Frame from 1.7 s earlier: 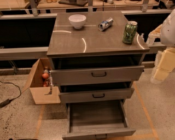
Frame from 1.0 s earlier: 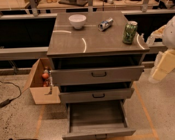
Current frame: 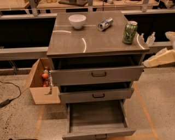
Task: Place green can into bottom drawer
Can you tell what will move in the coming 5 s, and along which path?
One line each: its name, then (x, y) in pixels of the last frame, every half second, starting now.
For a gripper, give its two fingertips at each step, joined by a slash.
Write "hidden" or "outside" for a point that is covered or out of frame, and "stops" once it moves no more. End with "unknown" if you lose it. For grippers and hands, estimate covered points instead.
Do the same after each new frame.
green can: (130, 33) (130, 33) (130, 33) (130, 33) (130, 33) (130, 33) (130, 33) (129, 32) (134, 32) (141, 37) (142, 42)
robot gripper: (144, 64)/(166, 34) (143, 56)/(167, 31) (139, 51)/(164, 29) (134, 47)/(158, 28) (128, 45)/(152, 29) (123, 42)/(147, 30) (122, 38)/(139, 29) (122, 34)/(131, 29) (127, 33)/(134, 29) (133, 39)/(142, 34) (133, 44)/(143, 37)

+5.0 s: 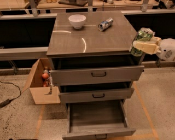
green can: (142, 42) (136, 56) (128, 70) (118, 83) (114, 91) (111, 97) (107, 102) (104, 105) (101, 108) (100, 111) (97, 113)
robot gripper: (133, 44)/(143, 37) (129, 58)/(137, 52) (121, 72)/(129, 66) (112, 86)/(120, 78) (107, 94)/(115, 86) (105, 100)/(113, 92) (102, 105)/(109, 97) (99, 108)/(106, 101) (96, 110)/(103, 103) (95, 114)/(102, 107) (93, 115)/(100, 108)

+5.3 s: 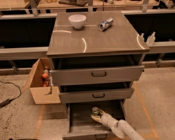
green can: (95, 113) (96, 112) (97, 111) (96, 110) (95, 109) (94, 109) (93, 110) (93, 111) stops
robot gripper: (91, 115)/(98, 109) (92, 115)/(99, 108) (93, 114)/(99, 107) (93, 113)/(99, 106) (92, 112)/(97, 105) (90, 112)/(96, 105) (90, 113)/(95, 105) (90, 115)/(95, 105) (90, 121)/(94, 103) (94, 119)/(97, 106) (98, 117)/(100, 109)

